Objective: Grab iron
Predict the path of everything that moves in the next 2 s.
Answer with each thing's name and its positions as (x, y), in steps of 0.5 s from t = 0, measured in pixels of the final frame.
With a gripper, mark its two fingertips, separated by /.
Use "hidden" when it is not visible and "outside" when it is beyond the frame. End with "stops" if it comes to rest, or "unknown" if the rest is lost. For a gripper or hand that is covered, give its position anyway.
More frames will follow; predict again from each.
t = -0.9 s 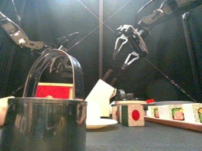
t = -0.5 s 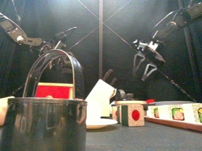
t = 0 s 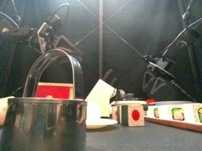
left gripper: (82, 54)/(81, 61) (90, 54)/(88, 60) (91, 50)/(90, 57) (93, 47)/(92, 53) (95, 44)/(93, 50)
right gripper: (144, 90)/(152, 93) (146, 100)/(153, 101) (146, 101)/(152, 102) (147, 103)/(151, 103) (147, 104)/(150, 103)

